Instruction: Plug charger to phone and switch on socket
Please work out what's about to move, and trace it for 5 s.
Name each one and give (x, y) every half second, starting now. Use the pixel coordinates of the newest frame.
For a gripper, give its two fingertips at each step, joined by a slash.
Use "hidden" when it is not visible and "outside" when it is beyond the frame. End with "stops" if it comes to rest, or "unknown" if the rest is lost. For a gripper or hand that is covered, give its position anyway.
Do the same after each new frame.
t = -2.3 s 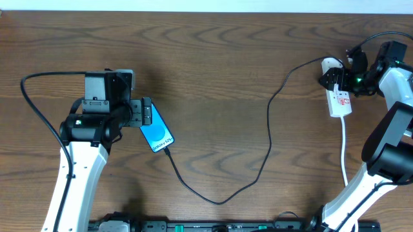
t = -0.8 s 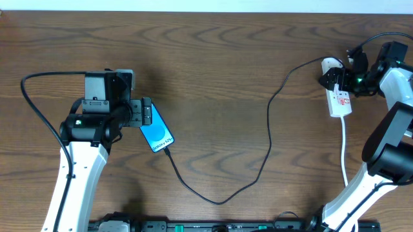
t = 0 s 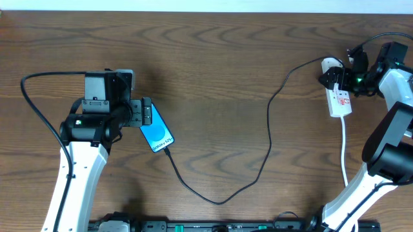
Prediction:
robot's right gripper: (323, 73)/(347, 76) (323, 73)/(347, 77) (322, 73)/(346, 77) (322, 73)/(346, 77) (322, 73)/(346, 77) (322, 73)/(345, 77) (321, 75)/(344, 79) (321, 76)/(344, 81) (331, 76)/(357, 83) (358, 66)/(395, 73) (364, 68)/(402, 78)

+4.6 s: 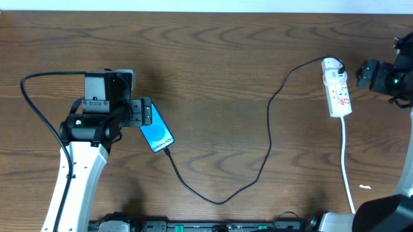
robot's left gripper: (120, 105)/(150, 106) (120, 105)/(150, 106) (120, 105)/(150, 106) (120, 105)/(150, 106) (120, 105)/(150, 106) (120, 105)/(150, 106) (119, 103)/(150, 106) (118, 110)/(150, 115) (113, 120)/(146, 124) (114, 125)/(146, 129) (113, 130)/(144, 132)

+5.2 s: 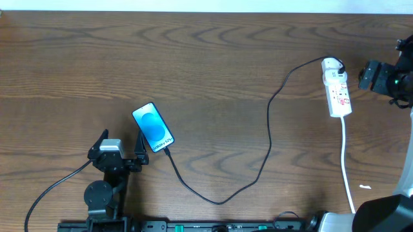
robot's right gripper: (364, 68)/(402, 78) (364, 68)/(402, 78) (364, 68)/(402, 78) (364, 68)/(402, 78) (364, 68)/(402, 78) (364, 68)/(402, 78) (365, 69)/(403, 79) (362, 64)/(401, 72) (314, 71)/(354, 67) (298, 104)/(337, 97) (294, 127)/(330, 120)

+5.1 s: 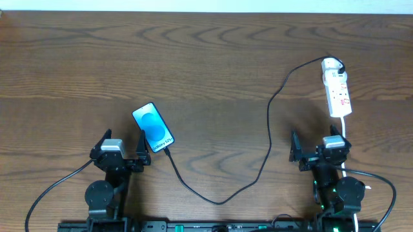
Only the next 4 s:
robot's right gripper: (293, 130)/(329, 124) (295, 133)/(331, 127) (299, 131)/(336, 128) stops

